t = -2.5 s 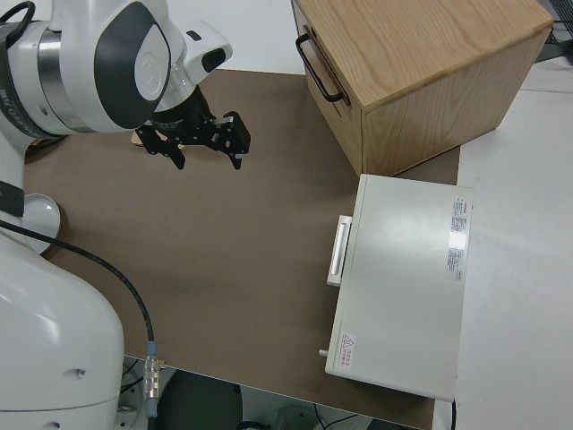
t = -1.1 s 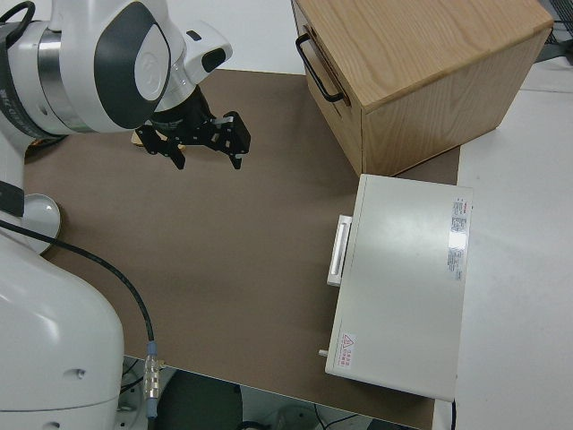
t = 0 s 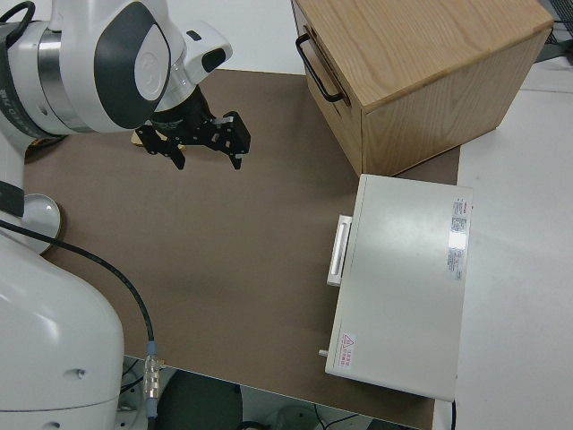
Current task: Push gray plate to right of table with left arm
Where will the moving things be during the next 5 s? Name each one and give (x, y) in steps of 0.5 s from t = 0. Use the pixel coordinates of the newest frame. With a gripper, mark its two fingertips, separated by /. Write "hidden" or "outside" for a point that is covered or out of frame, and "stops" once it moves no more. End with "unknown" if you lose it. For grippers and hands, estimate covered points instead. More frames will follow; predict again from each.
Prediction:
gray plate: (28, 227) (28, 227) (29, 226) (32, 226) (34, 225) (39, 225) (48, 224) (58, 224) (79, 229) (101, 235) (117, 238)
left gripper: outside outside (6, 225)/(3, 229) (8, 224)/(6, 229) (11, 224)/(8, 228) (16, 223)/(13, 227) (25, 223)/(22, 227) (34, 223)/(32, 227) (53, 229)/(51, 232) (73, 235)/(70, 238) (91, 237)/(87, 240)

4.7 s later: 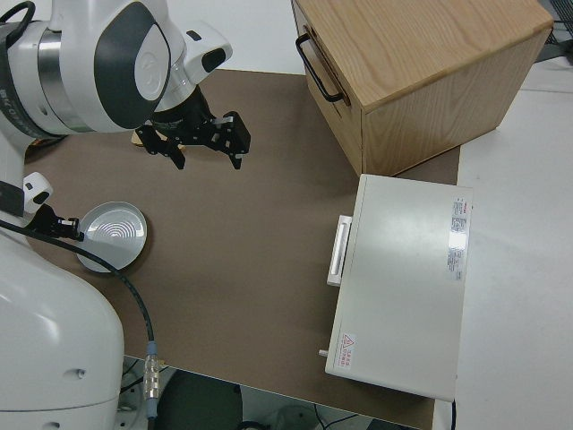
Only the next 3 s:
gray plate: (112, 237) (122, 238) (133, 238) (140, 238) stops
left gripper: (82, 238)/(80, 241) (98, 237)/(94, 239) (113, 235)/(109, 237) (104, 226)/(99, 228) (52, 207)/(47, 209) outside outside

